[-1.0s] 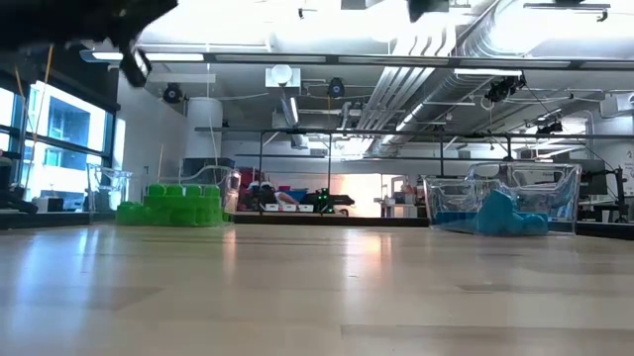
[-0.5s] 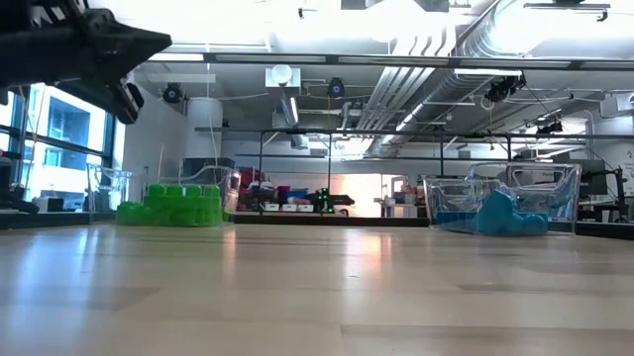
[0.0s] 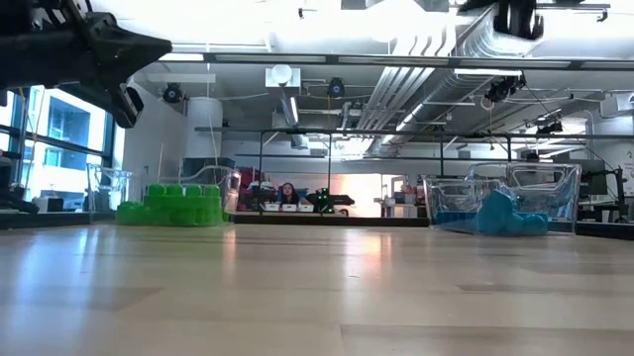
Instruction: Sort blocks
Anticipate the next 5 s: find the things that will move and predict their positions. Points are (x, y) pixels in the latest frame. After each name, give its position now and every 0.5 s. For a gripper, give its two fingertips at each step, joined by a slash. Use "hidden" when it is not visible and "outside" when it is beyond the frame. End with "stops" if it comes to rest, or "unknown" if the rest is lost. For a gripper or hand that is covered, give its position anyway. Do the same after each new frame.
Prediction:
robot's left gripper: (173, 49)/(173, 49) (173, 49)/(173, 49) (173, 48)/(173, 48) (173, 49)/(173, 49) (163, 42)/(163, 42) (154, 34)/(154, 34) (155, 45)/(155, 45) (159, 80)/(159, 80) stops
robot's right gripper: (458, 9)/(458, 9) (475, 71)/(475, 71) (488, 50)/(488, 50) (499, 121)/(499, 121) (507, 94)/(507, 94) stops

